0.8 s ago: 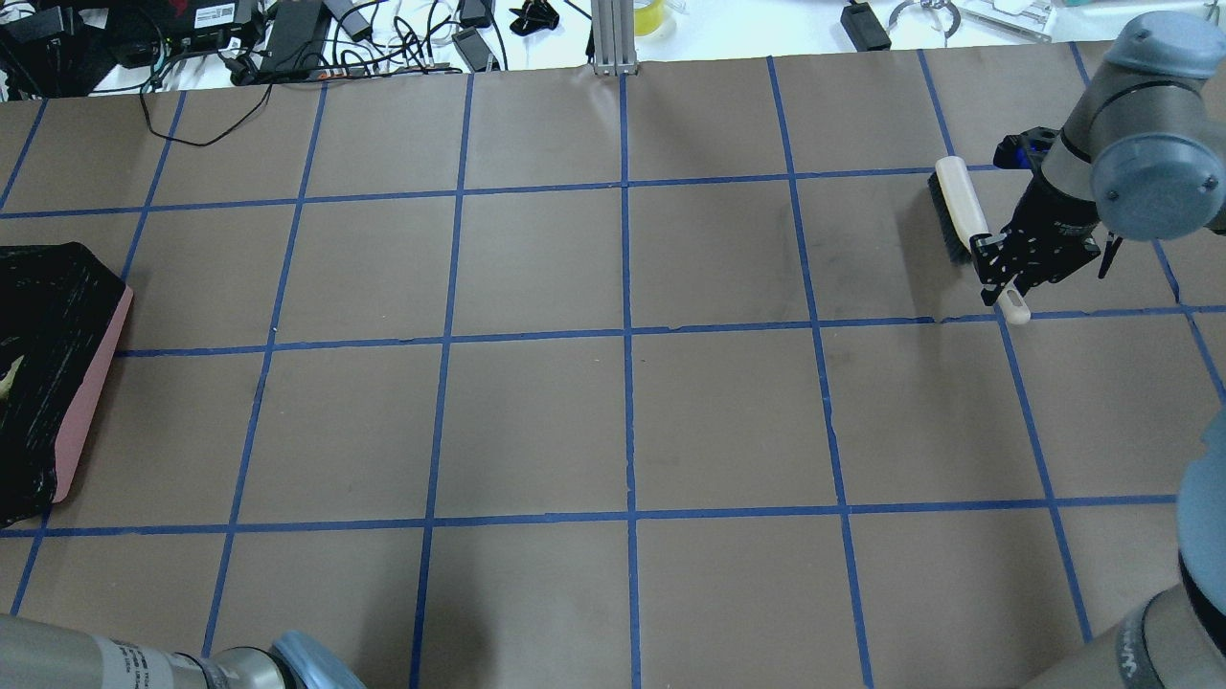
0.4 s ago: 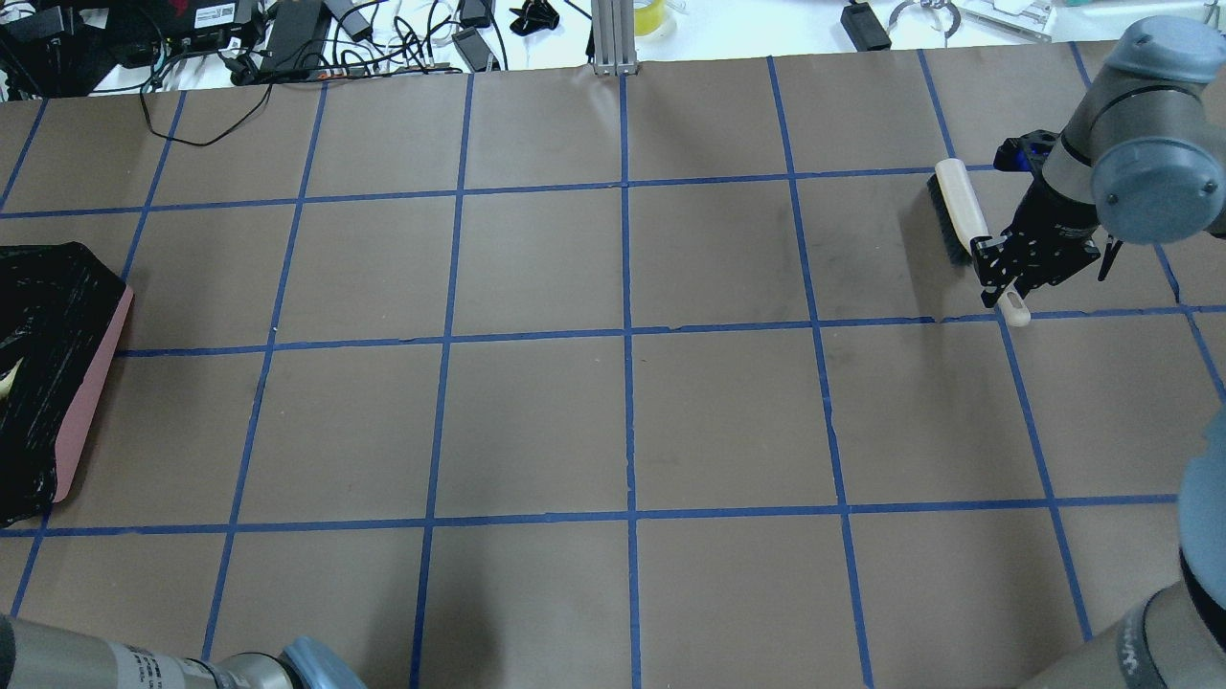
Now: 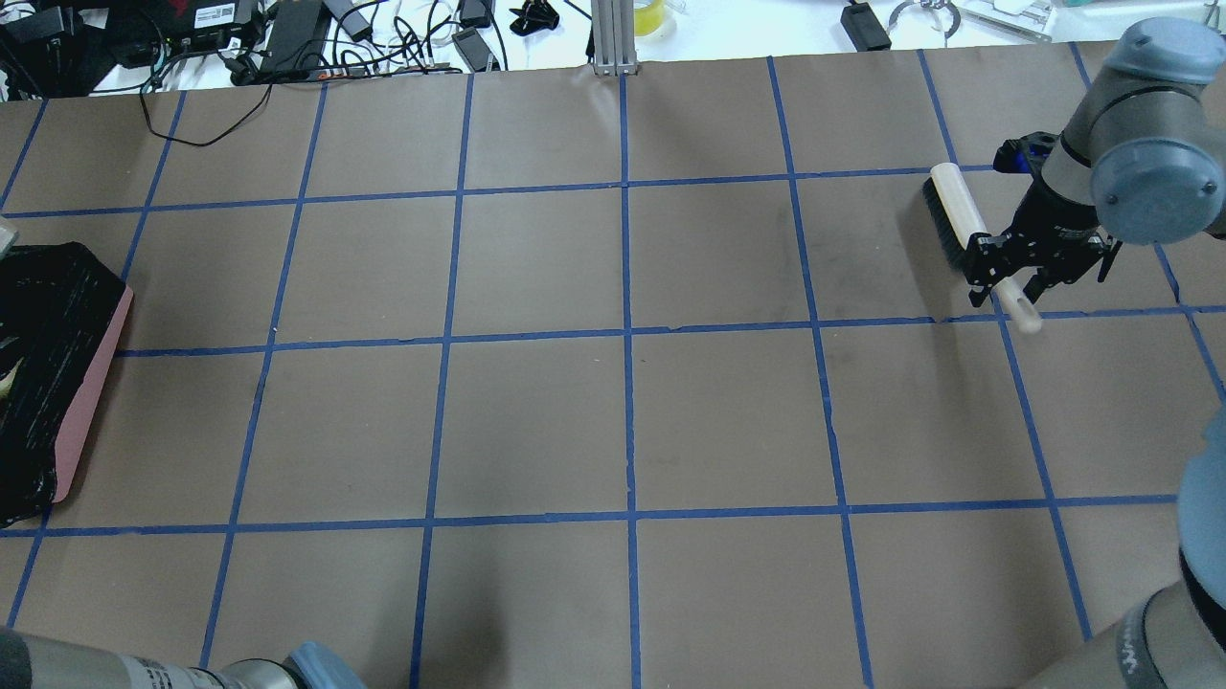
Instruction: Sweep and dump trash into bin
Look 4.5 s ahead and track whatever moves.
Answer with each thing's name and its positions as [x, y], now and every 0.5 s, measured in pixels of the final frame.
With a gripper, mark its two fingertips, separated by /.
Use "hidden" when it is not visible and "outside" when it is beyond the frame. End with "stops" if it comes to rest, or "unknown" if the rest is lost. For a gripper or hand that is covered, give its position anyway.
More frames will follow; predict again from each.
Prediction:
white dustpan: [4, 235] [70, 215] [266, 238] [396, 263] [424, 270] [420, 256] stops
robot's left gripper: outside outside [154, 189]/[146, 215] [284, 244]/[278, 265] [302, 245]/[295, 265] [304, 231]/[300, 251] [311, 229]/[307, 249] [354, 178]/[346, 231] [345, 161]/[361, 226] [267, 202]/[331, 254]
robot's right gripper: [977, 303]/[1019, 303] [977, 280]/[1051, 280] [1014, 221]/[1104, 227] [987, 182]/[1091, 194] [860, 206]/[963, 216] [830, 219]/[932, 226] [831, 227]/[932, 235] stops

